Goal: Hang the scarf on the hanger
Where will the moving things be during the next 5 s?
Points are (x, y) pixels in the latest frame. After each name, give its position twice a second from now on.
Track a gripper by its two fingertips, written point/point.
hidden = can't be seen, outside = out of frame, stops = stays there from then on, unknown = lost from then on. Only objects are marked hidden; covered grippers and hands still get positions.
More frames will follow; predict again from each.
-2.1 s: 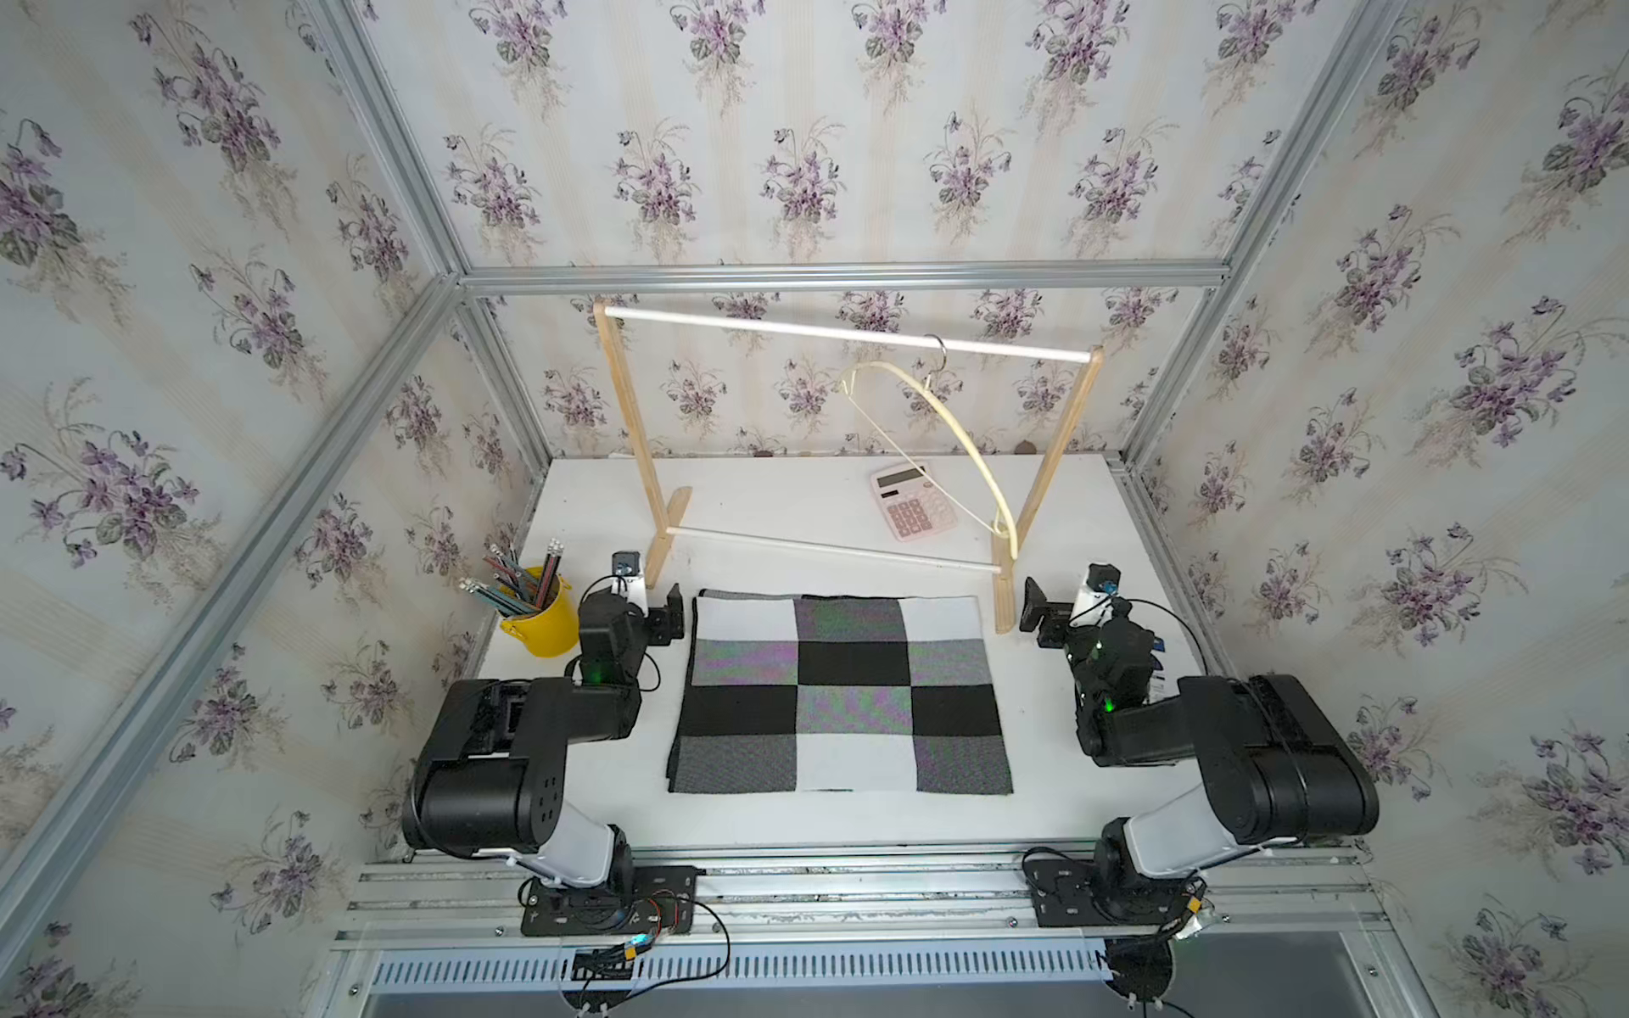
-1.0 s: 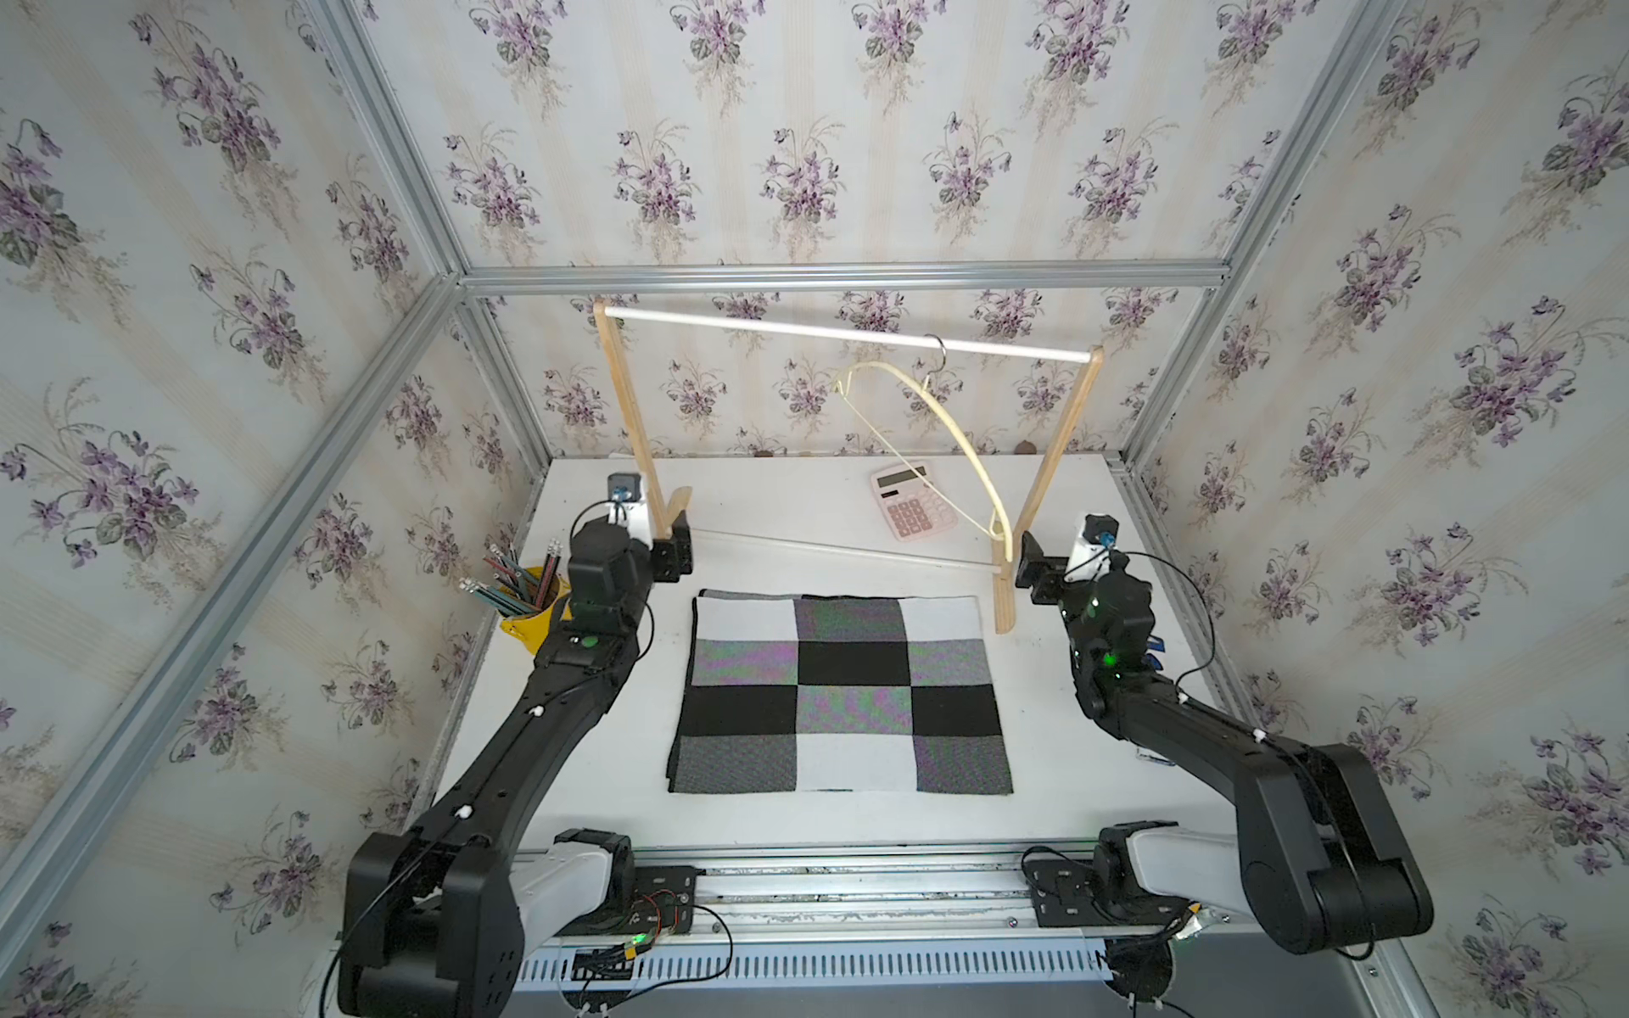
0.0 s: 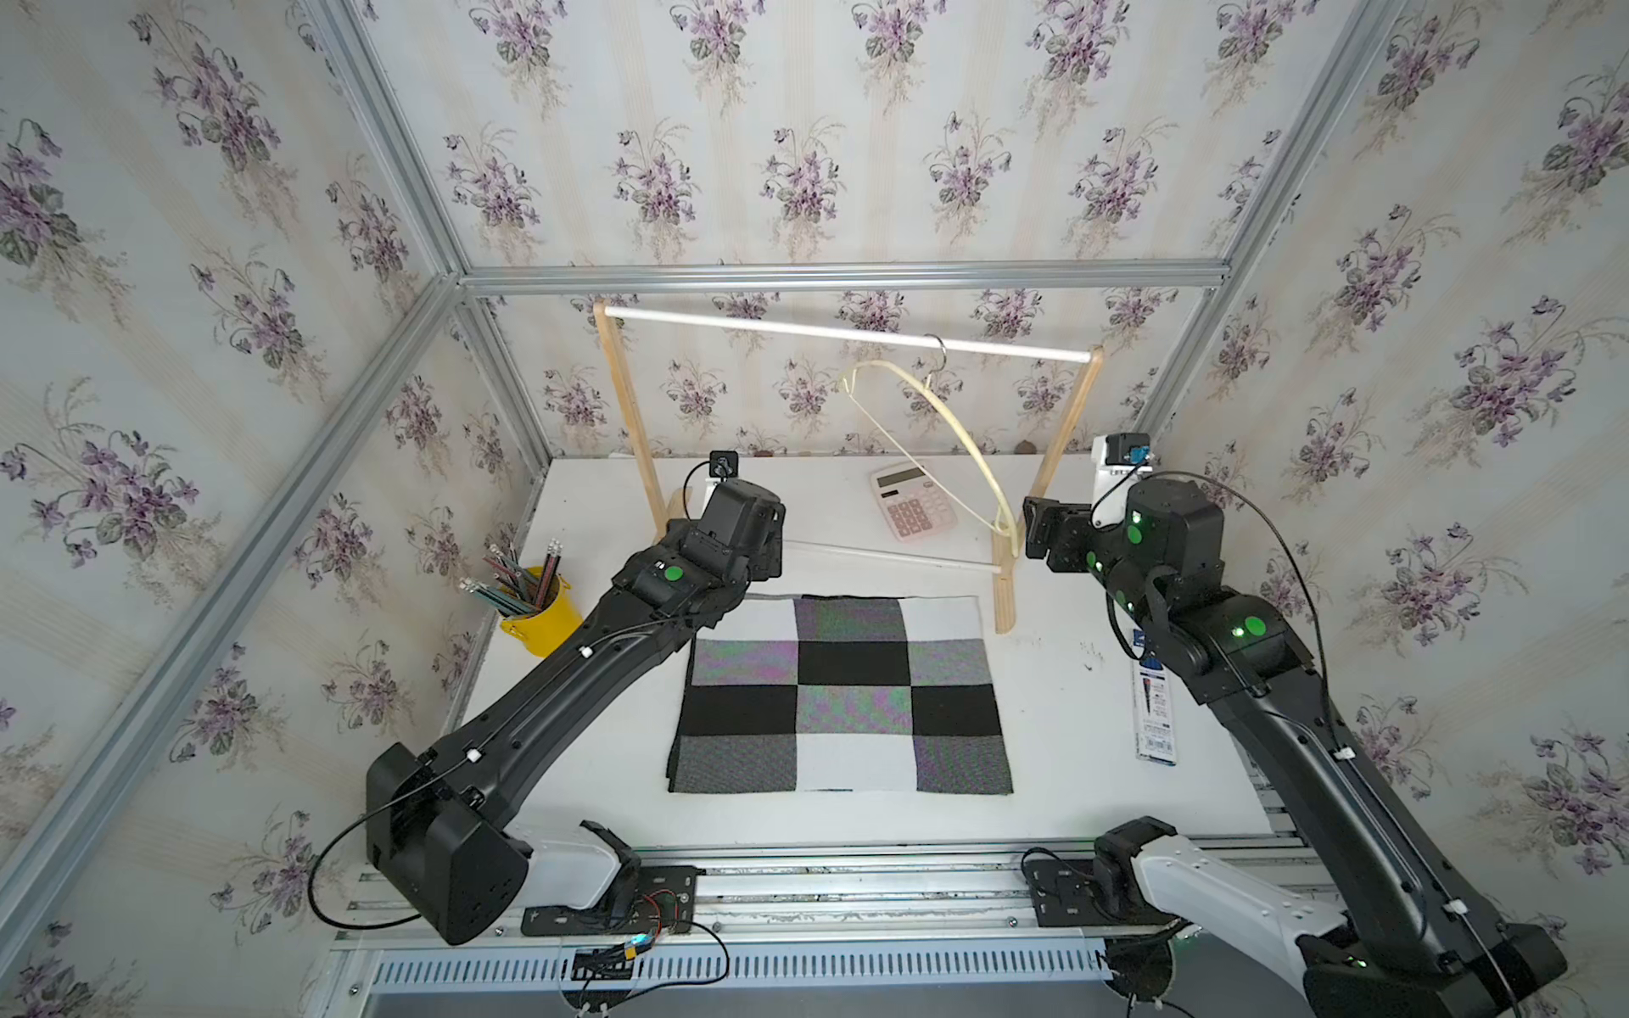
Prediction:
wooden hanger: (934, 445) (932, 448) (936, 445) (934, 445) (935, 449) (936, 454) (930, 456) (917, 454) (902, 450) (886, 443) (853, 463)
robot's left gripper: (698, 530)/(763, 531) (690, 530)/(755, 529) (681, 537)/(745, 534) (678, 541)/(742, 538) (677, 542)/(741, 538) (676, 543)/(741, 540) (680, 541)/(744, 539) (680, 542)/(743, 539) (679, 543)/(742, 541) (684, 519)/(749, 515) (731, 523)/(791, 523)
robot's right gripper: (1027, 502)/(1094, 503) (971, 455)/(1021, 445) (945, 467)/(982, 456) (957, 499)/(992, 489) (957, 495)/(981, 487) (942, 500)/(967, 491) (944, 491)/(969, 483) (940, 492)/(947, 489) (931, 477)/(939, 474) (935, 493)/(943, 490) (879, 528)/(886, 524)

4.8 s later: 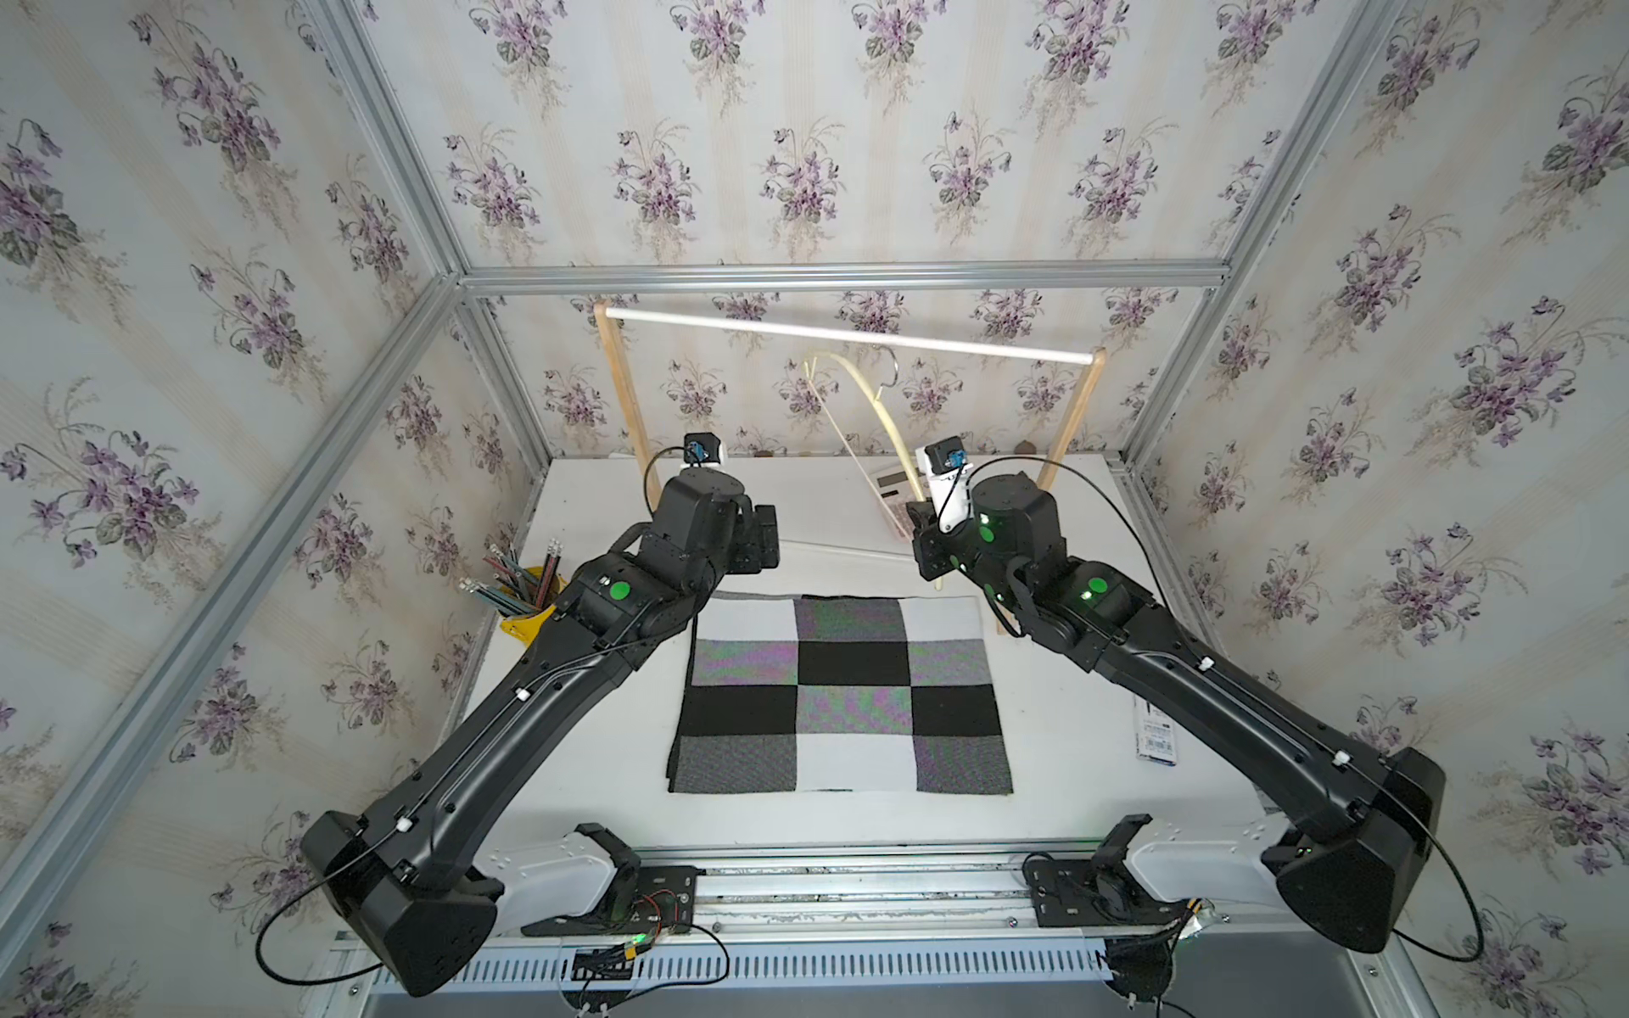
wooden hanger: (873, 450) (822, 481) (802, 499) (796, 523) (792, 533) (784, 542) stops
robot's left gripper: (704, 516)/(770, 514) (756, 507)/(811, 498) (753, 452)/(814, 434) (746, 498)/(803, 479) (748, 500)/(797, 477) (752, 487)/(794, 463) (751, 500)/(789, 478) (743, 511)/(788, 484) (751, 505)/(785, 484) (762, 497)/(770, 493) (768, 505)/(774, 502)
robot's right gripper: (908, 507)/(915, 504) (856, 527)/(864, 524) (835, 540)/(842, 536) (818, 560)/(825, 557) (813, 573)/(820, 570) (804, 587)/(811, 583) stops

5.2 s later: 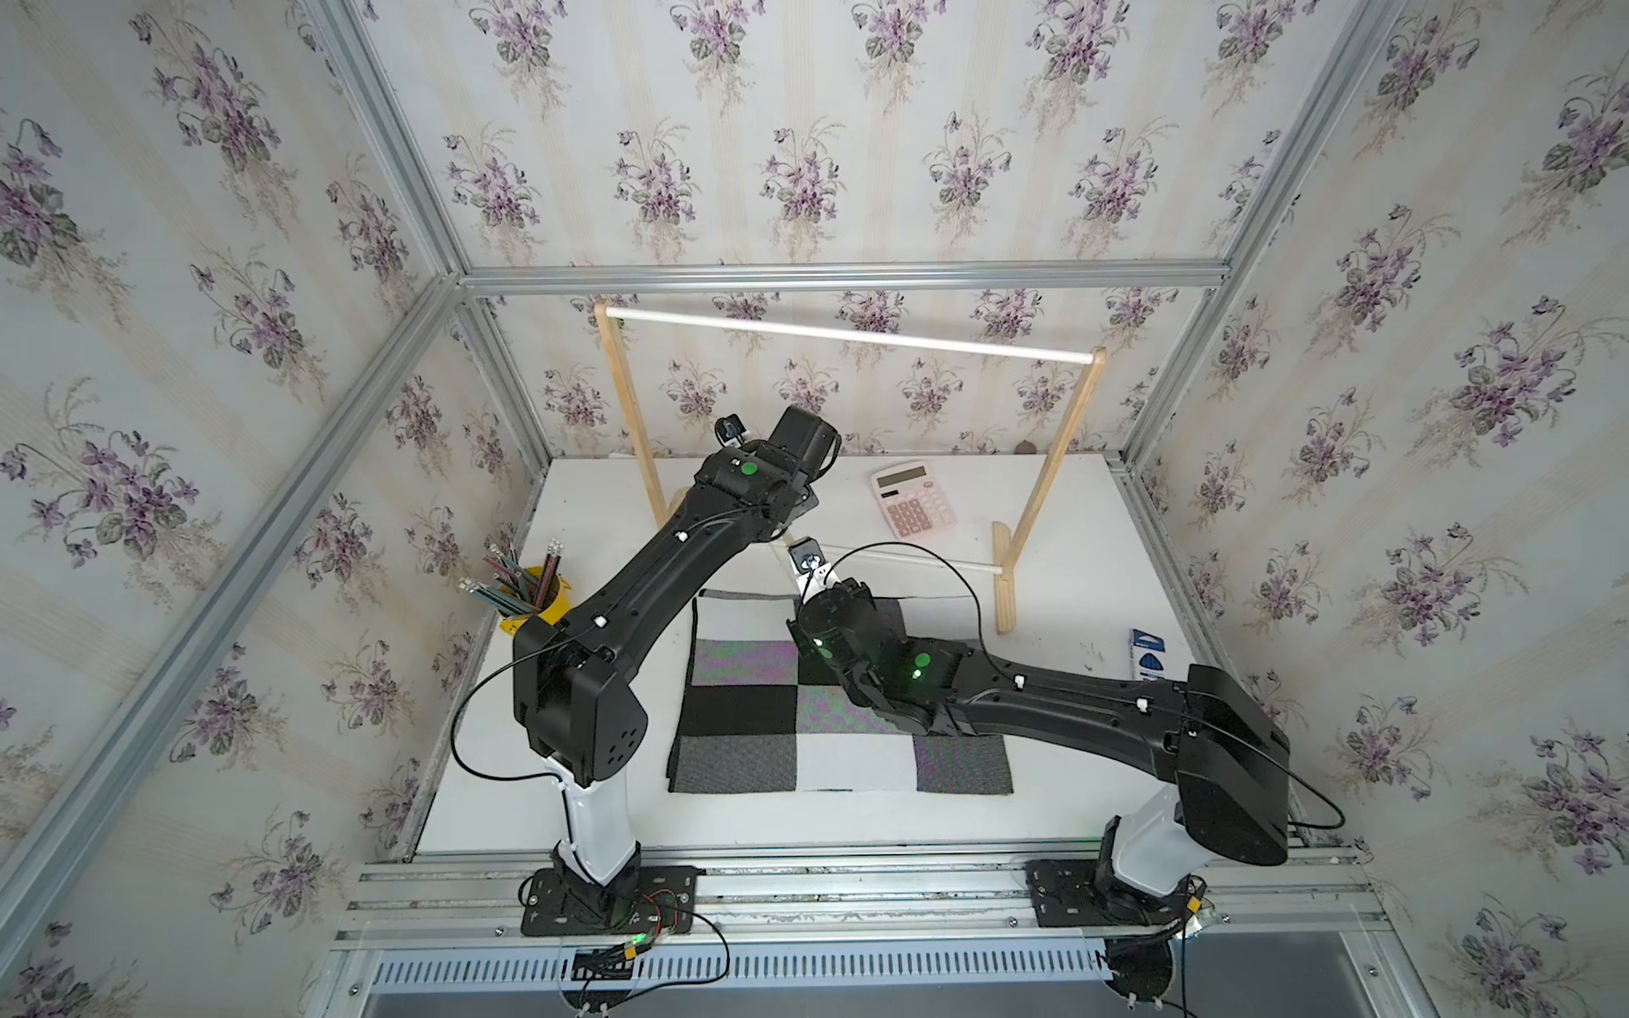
wooden hanger: (781, 542) (779, 542) (784, 542) (786, 545) (786, 547) (777, 569) (760, 645) (809, 700) (836, 692) stops
robot's left gripper: (763, 505)/(776, 498) (760, 501)/(783, 487) (768, 499)/(780, 492) (772, 497)/(779, 493) (781, 499)/(788, 495) (785, 509)/(792, 507) (767, 571)/(775, 570) (813, 641)/(821, 639) (825, 629)/(833, 628) (843, 632)/(851, 631) (826, 638)/(834, 637)
robot's right gripper: (803, 584)/(811, 581) (798, 580)/(806, 576) (800, 576)/(808, 572) (800, 575)/(807, 571) (792, 580)/(818, 567) (841, 637)/(902, 605) (915, 645)/(974, 638) (941, 657)/(998, 663) (949, 682)/(1004, 691) (952, 676)/(1005, 687) (962, 685)/(1010, 697)

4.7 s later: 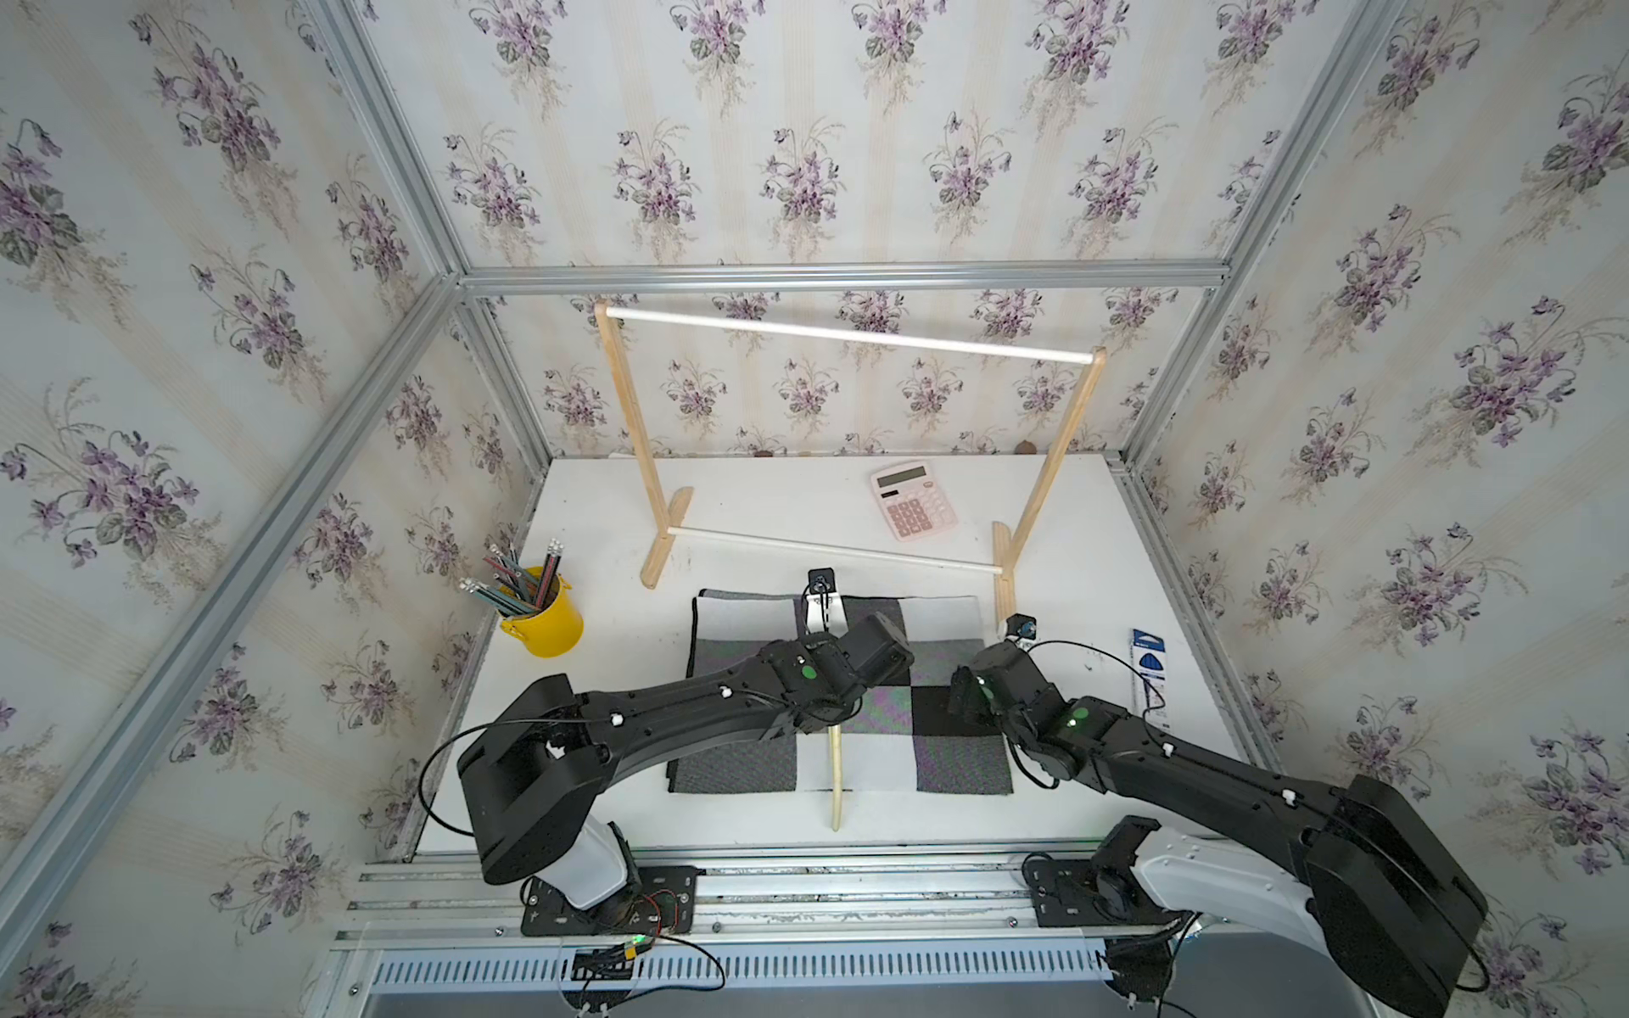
black, grey and white checked scarf: (840, 692) (840, 692) (840, 692) (840, 692) (840, 692) (838, 694) (836, 693) (814, 692) (792, 692) stops
robot's right gripper: (955, 678)/(1008, 689) (963, 685)/(1009, 697) (962, 689)/(1008, 700) (963, 689)/(1007, 699) (979, 696)/(1006, 702) (978, 699)/(980, 700) (953, 691)/(956, 691) (873, 683)/(875, 683) (841, 684)/(842, 684) (812, 673)/(813, 673) (781, 680)/(782, 679)

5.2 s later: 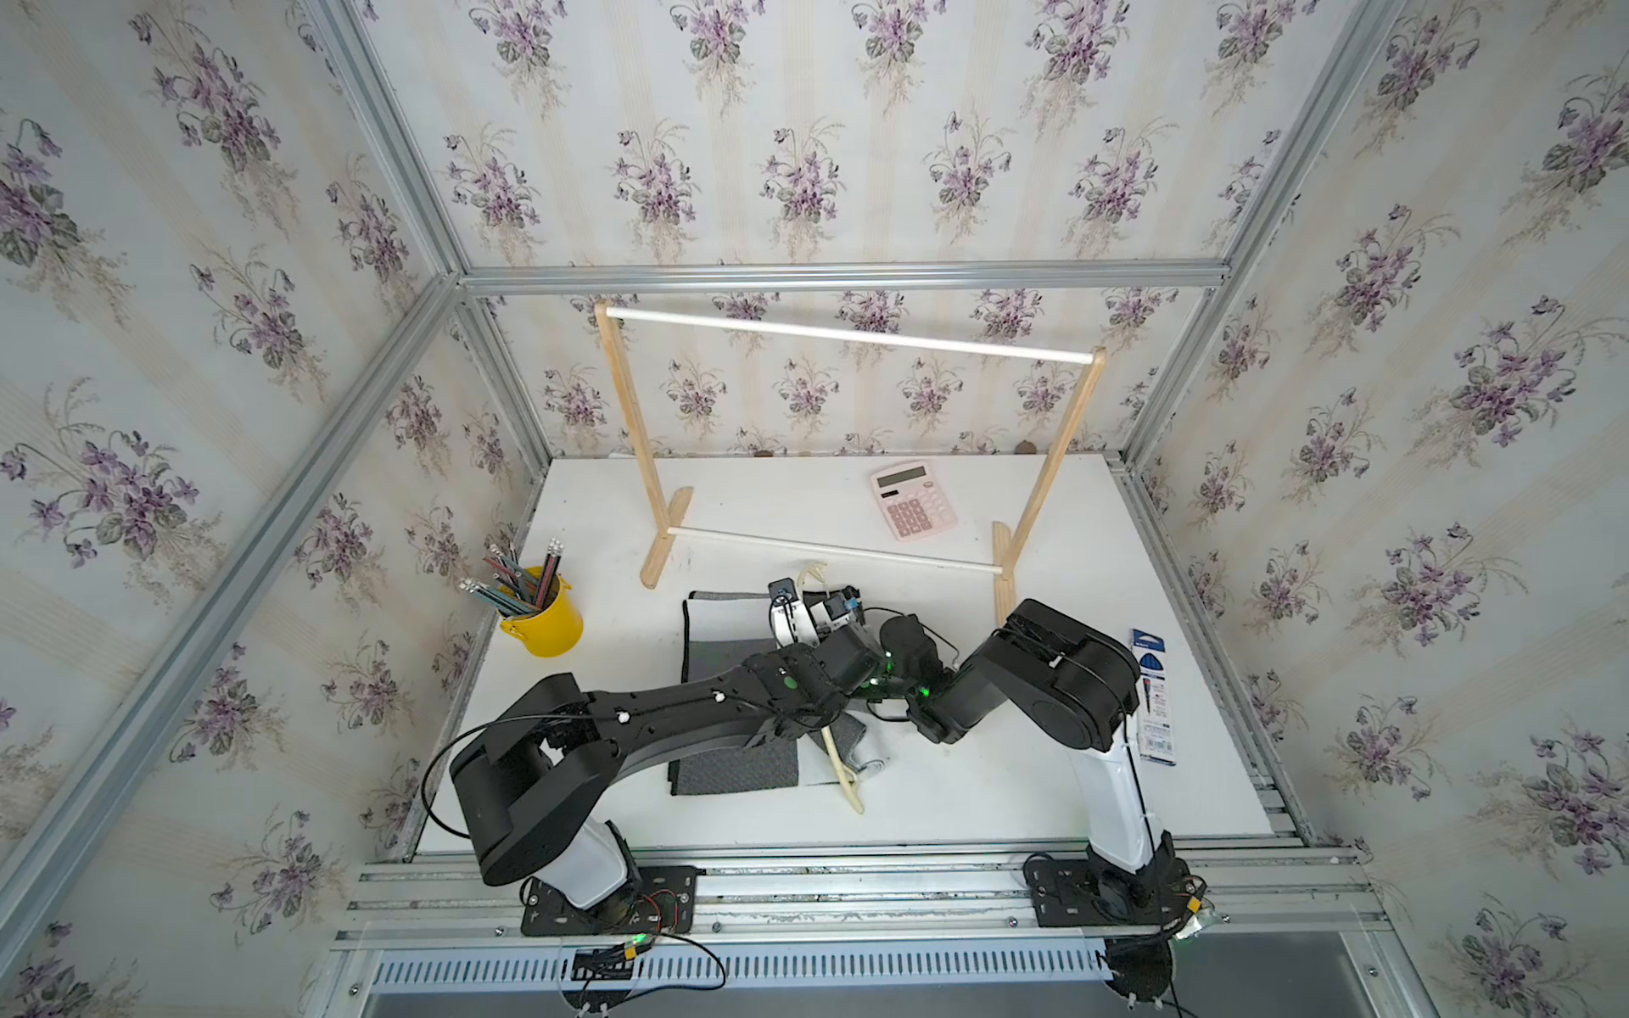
robot's right gripper: (778, 680)/(779, 679) (773, 681)/(786, 673) (800, 687)/(819, 678) (821, 694)/(842, 683) (838, 678)/(862, 667) (837, 664)/(863, 655) (815, 647)/(827, 642) (780, 639)/(791, 634) (796, 643)/(809, 639) (873, 673)/(890, 669) (870, 688)/(887, 685)

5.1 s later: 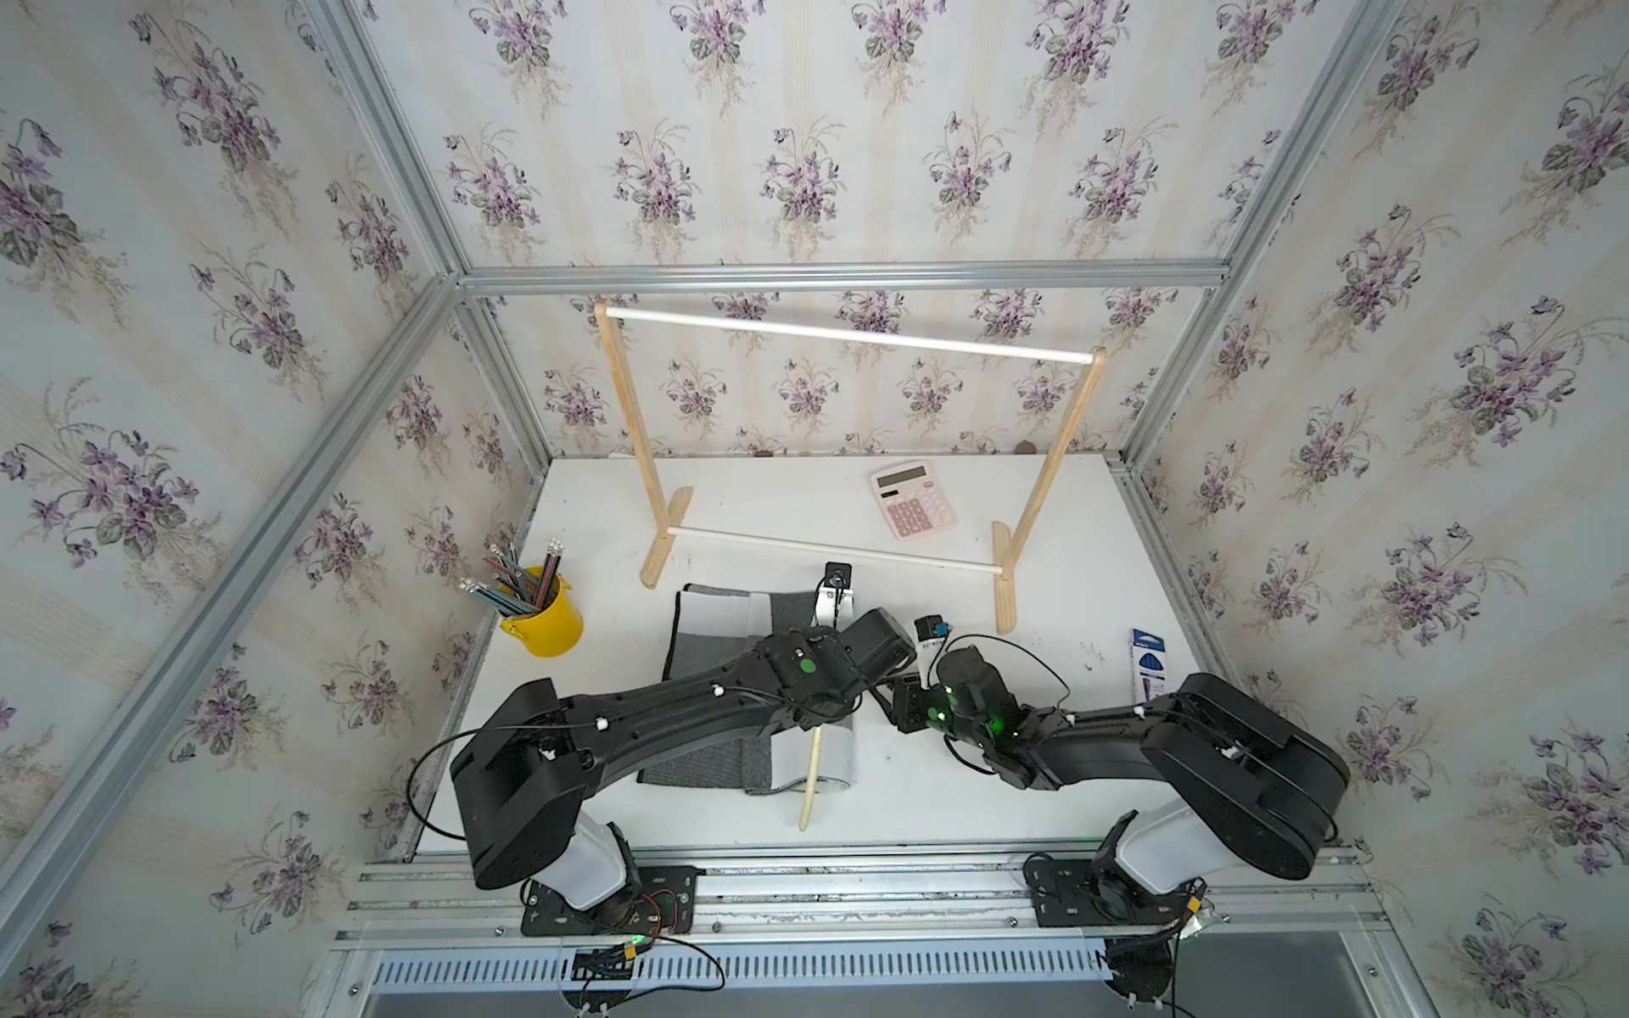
robot's right gripper: (870, 685)/(888, 682) (853, 705)/(871, 692) (828, 748)/(848, 731) (839, 731)/(866, 720) (829, 736)/(856, 726) (813, 741)/(840, 727) (824, 723)/(851, 712) (829, 712)/(857, 702) (823, 687)/(851, 678) (819, 687)/(843, 680) (821, 684)/(823, 684)

